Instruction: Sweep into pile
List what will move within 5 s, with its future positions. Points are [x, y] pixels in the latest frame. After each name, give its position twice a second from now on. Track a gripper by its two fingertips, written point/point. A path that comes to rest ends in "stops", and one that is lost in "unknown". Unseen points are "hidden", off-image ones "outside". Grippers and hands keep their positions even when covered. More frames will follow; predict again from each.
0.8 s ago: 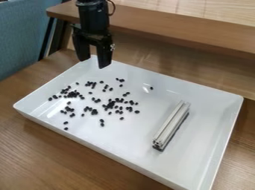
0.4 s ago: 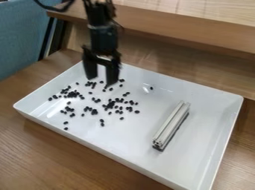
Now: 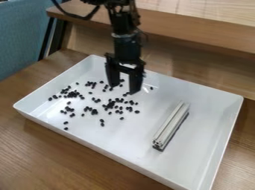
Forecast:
silver aluminum bar: [171, 125] [171, 125] [171, 125] [171, 125] [171, 125] [170, 125] [156, 125] [139, 118] [122, 108] [105, 99] [91, 94]
small black beans: [94, 101] [94, 101] [94, 101] [94, 101] [94, 101] [94, 101] [94, 101] [94, 101] [90, 99] [84, 96] [80, 95]
black robot gripper: [115, 86]/[134, 93] [130, 95]/[151, 103] [146, 104]/[169, 113] [161, 113]/[186, 122] [166, 121]/[185, 129] [166, 128]/[179, 134] [154, 127]/[164, 134] [136, 120]/[145, 127] [120, 110]/[128, 116] [102, 101]/[111, 107] [88, 96]/[97, 101]

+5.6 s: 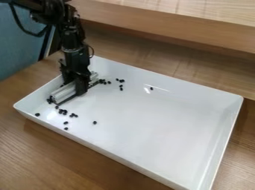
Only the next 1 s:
black robot gripper: [72, 89]/[80, 95] [71, 76]/[84, 81] [71, 62]/[88, 68]

